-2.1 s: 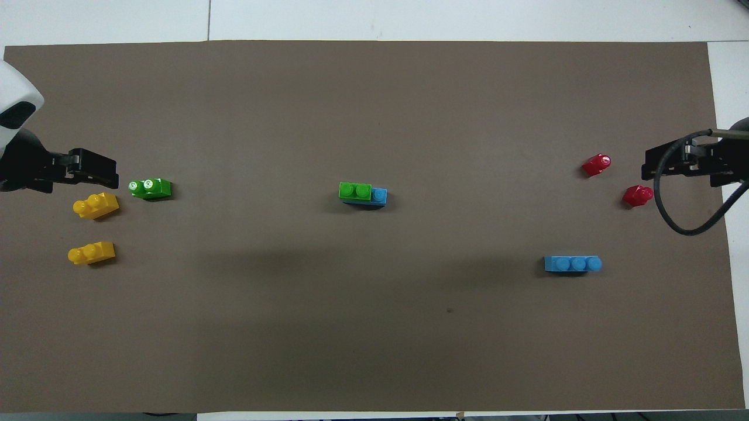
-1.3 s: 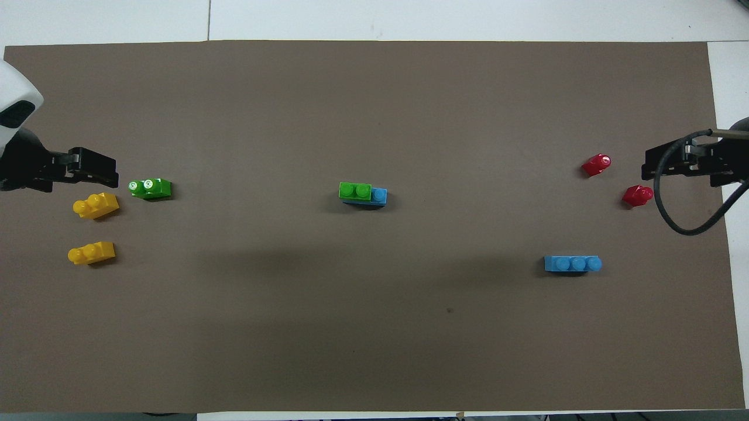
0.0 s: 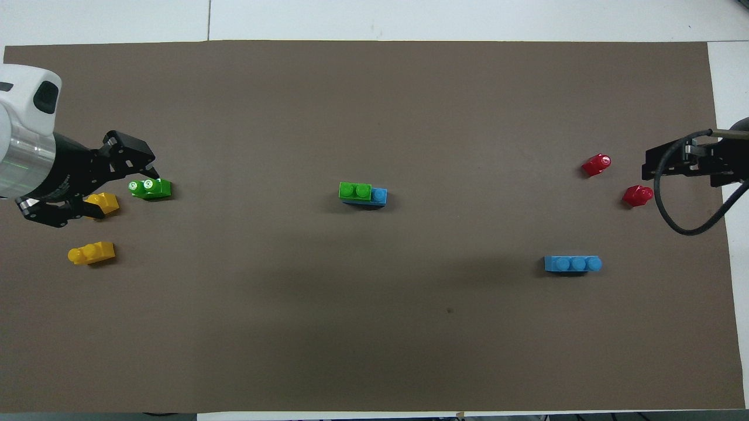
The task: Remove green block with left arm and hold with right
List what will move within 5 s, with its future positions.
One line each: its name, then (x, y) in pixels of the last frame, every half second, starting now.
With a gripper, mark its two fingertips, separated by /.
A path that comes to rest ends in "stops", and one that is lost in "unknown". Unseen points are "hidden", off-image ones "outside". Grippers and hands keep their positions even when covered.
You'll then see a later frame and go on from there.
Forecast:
robot's left gripper: (151, 173)/(101, 210) (185, 167)/(158, 222) (213, 170)/(206, 227) (277, 183)/(271, 237) (330, 188)/(324, 237) (352, 172)/(349, 217) (355, 164)/(354, 209) (348, 163)/(351, 207) (350, 162)/(353, 205) (348, 167)/(350, 210) (347, 171)/(349, 213)
robot's right gripper: (713, 179)/(648, 172) (719, 174)/(654, 168) (653, 199)/(606, 158) (572, 203)/(551, 150) (493, 202)/(486, 153) (447, 208)/(444, 162) (422, 213)/(419, 168) (405, 214)/(403, 171) (392, 215)/(391, 173) (389, 212)/(389, 170) (375, 216)/(375, 176)

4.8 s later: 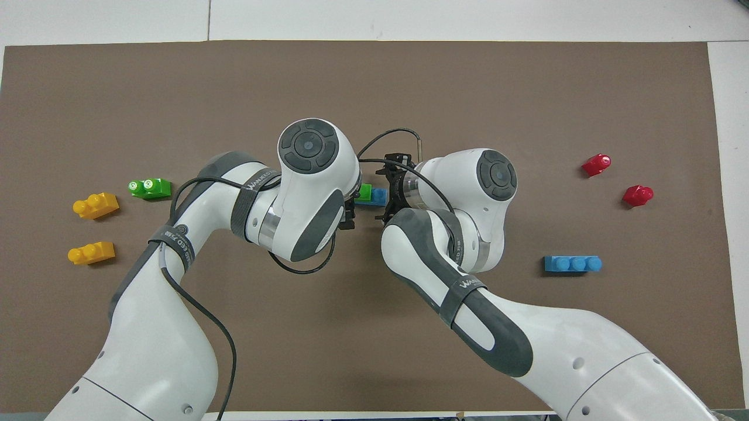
green block: (356, 191) (356, 191) (356, 191) (356, 191) (355, 191) (353, 190) (339, 187) (290, 188) (210, 214) (135, 240) (124, 241)
long blue block: (364, 196) (364, 196) (364, 196) (364, 194) (363, 193) (361, 194) (361, 190) (377, 177) (443, 155) (531, 164) (545, 183)
robot's left gripper: (346, 171)/(349, 213) (348, 171)/(351, 213) (354, 177)/(356, 219) (353, 177)/(355, 219) (353, 180)/(355, 215) (351, 184)/(351, 199) (343, 175)/(344, 191) (290, 177)/(288, 195) (204, 201)/(194, 218) (139, 229)/(122, 238) (129, 236)/(112, 239)
robot's right gripper: (379, 215)/(379, 174) (375, 217)/(375, 177) (377, 213)/(377, 180) (379, 201)/(380, 186) (378, 199)/(378, 185) (375, 202)/(376, 187) (376, 199)/(377, 184) (384, 187)/(385, 172) (458, 162)/(457, 146) (546, 172)/(544, 156) (555, 191)/(553, 176)

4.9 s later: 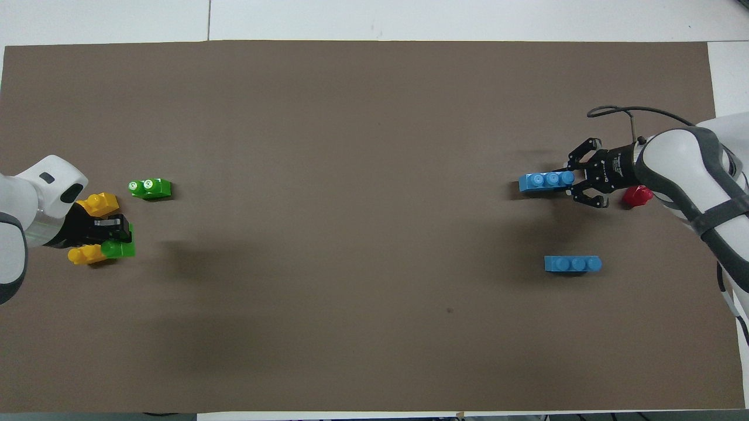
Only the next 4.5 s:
green block: (118, 242) (145, 238) (153, 240) stops
robot's left gripper: (125, 236)/(107, 239) (156, 232)/(140, 233) (160, 235)/(144, 237) (165, 236)/(146, 240) (168, 228)/(126, 236) (137, 212)/(88, 221) (99, 193)/(42, 204) (85, 179)/(25, 190) (100, 179)/(41, 188) (100, 179)/(40, 188)
robot's right gripper: (557, 188)/(555, 173) (552, 195)/(550, 180) (553, 196)/(550, 176) (562, 199)/(557, 158) (601, 178)/(588, 132) (641, 152)/(594, 123) (687, 161)/(626, 154) (692, 163)/(631, 159) stops

